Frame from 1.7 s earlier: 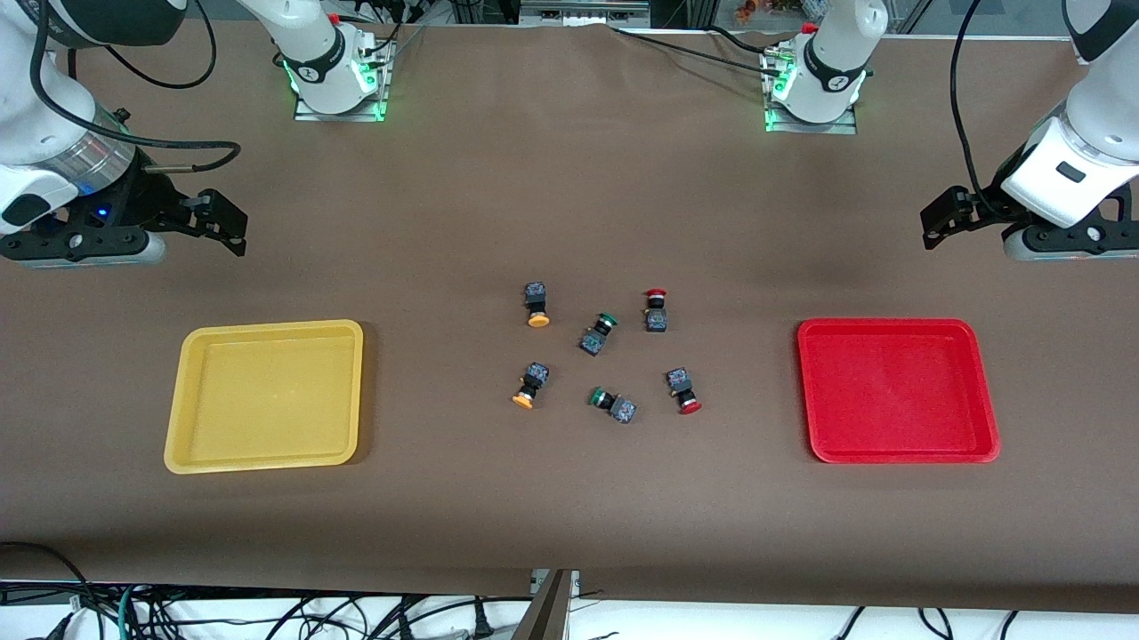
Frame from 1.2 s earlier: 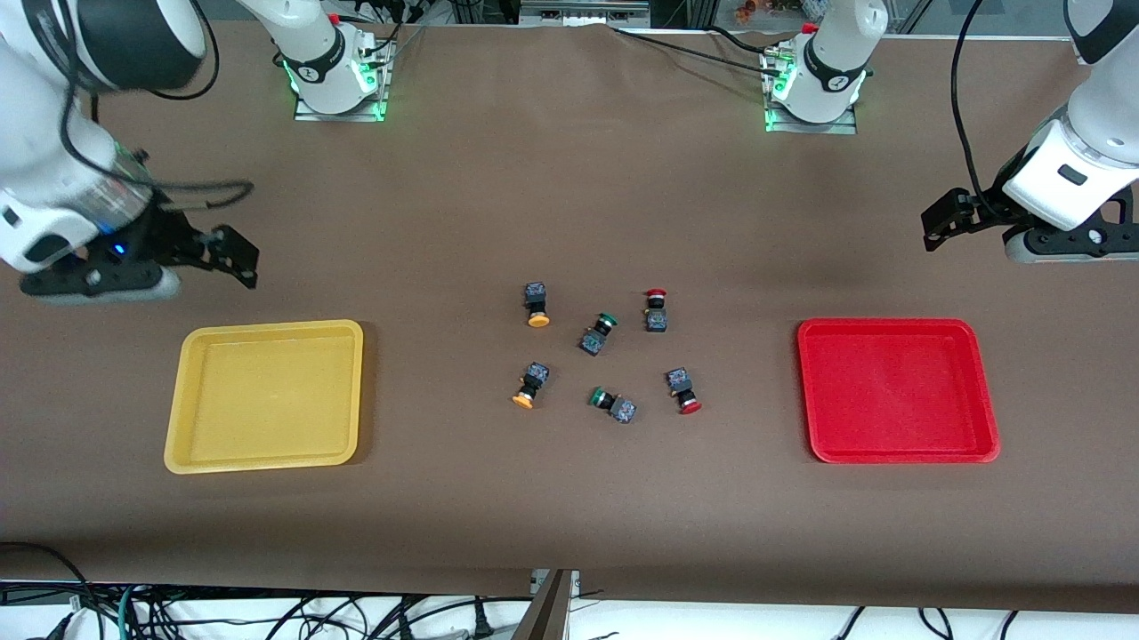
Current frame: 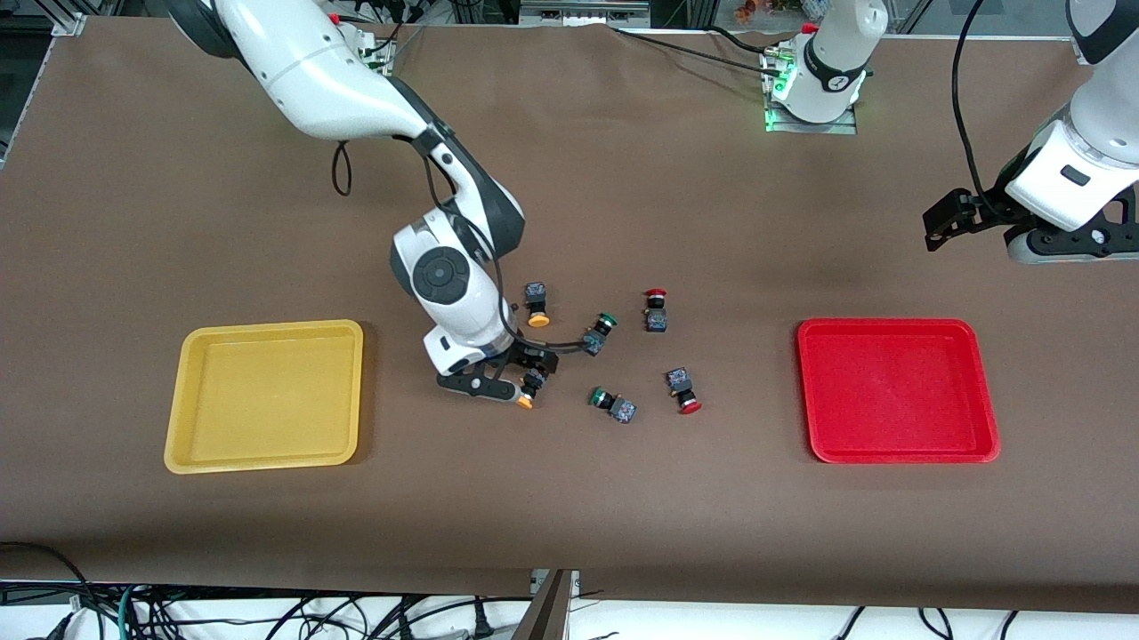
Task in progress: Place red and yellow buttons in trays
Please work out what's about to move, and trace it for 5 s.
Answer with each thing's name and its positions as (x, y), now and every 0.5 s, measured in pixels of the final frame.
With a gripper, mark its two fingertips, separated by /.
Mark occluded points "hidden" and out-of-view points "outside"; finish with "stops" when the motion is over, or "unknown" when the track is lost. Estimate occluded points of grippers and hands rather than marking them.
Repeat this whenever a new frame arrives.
yellow push button: (530, 384) (531, 386) (532, 387) (476, 391) (361, 387) (315, 383) (315, 382) hidden (315, 382) stops
yellow push button: (536, 304) (536, 304) (536, 304) (536, 304) (536, 304) (536, 304) (536, 304) (536, 304) (536, 304) (524, 308) (512, 313)
robot's left gripper: (930, 244)/(1003, 242) (916, 247)/(987, 245) (822, 277)/(887, 282) (729, 314)/(787, 316) (651, 309)/(701, 315) (633, 309)/(678, 315) (633, 312)/(674, 317) (646, 316)/(666, 318) (734, 318)/(757, 321) (823, 345)/(846, 350) (823, 360)/(844, 368)
robot's right gripper: (497, 363)/(544, 372) (516, 374)/(558, 385) (525, 378)/(549, 384) (481, 380)/(502, 385) (348, 382)/(370, 380) (287, 383)/(310, 378) (295, 382)/(338, 375) (379, 355)/(426, 357) (477, 314)/(524, 318) (512, 294)/(557, 297) (519, 289)/(559, 291)

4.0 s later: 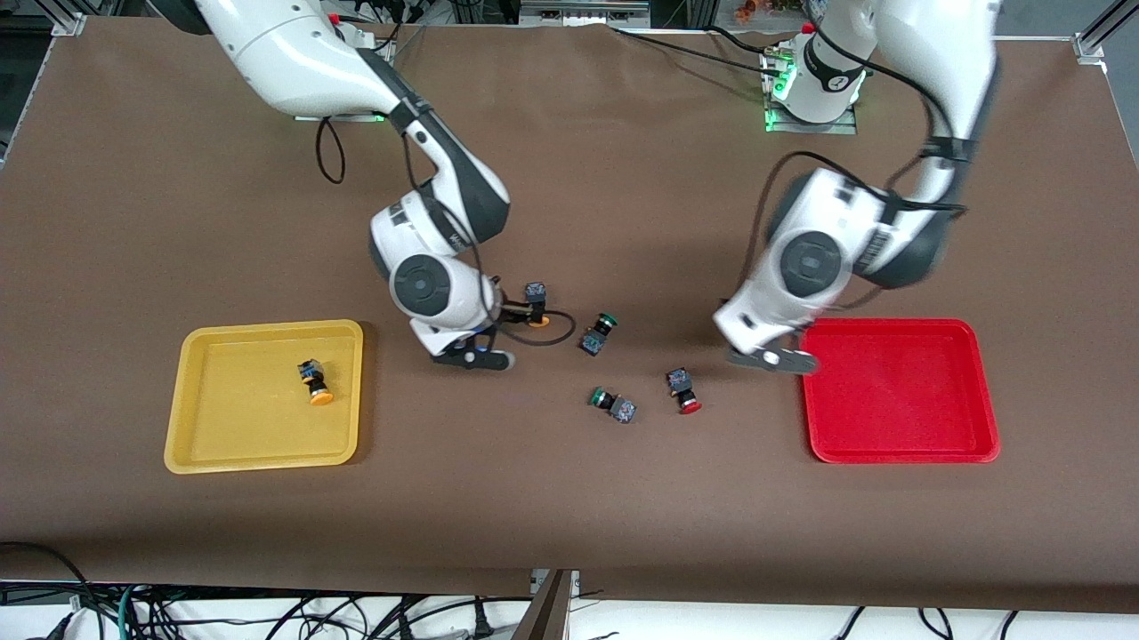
yellow push button: (536, 304) (523, 309) (511, 313) (499, 318) (435, 333) (369, 348) (331, 357) stops
robot's left gripper: (746, 324)/(770, 327) (822, 345)/(845, 350) (826, 362)/(847, 369) (828, 364)/(861, 376) (816, 369)/(868, 386) (704, 373)/(755, 368) (667, 399)/(712, 389) (665, 398)/(693, 391) (678, 388)/(697, 383) (798, 370)/(822, 368) (912, 366)/(934, 375)
robot's right gripper: (483, 311)/(530, 316) (513, 293)/(557, 296) (520, 290)/(557, 292) (494, 306)/(513, 307) (358, 341)/(379, 337) (326, 344)/(346, 338) (316, 354)/(338, 347) (288, 366)/(324, 353) (281, 380)/(328, 368) (267, 349)/(324, 341) (188, 278)/(257, 271)

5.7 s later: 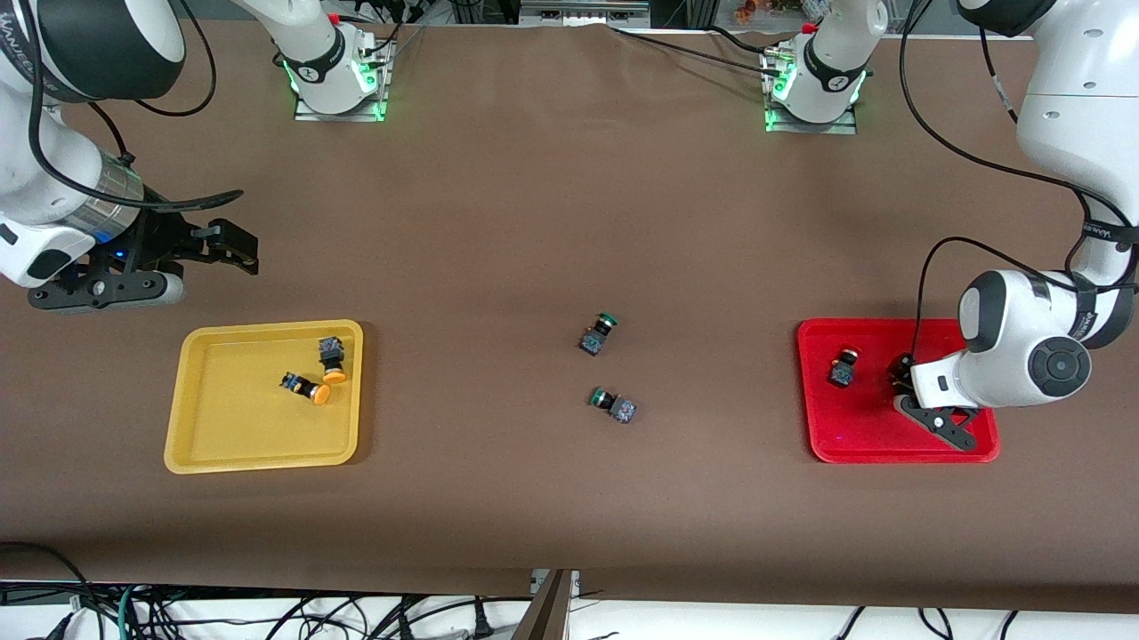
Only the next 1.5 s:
robot's left gripper: (894, 379)/(925, 399) (926, 351)/(984, 377) (987, 292)/(1067, 302) (982, 265)/(1057, 264)

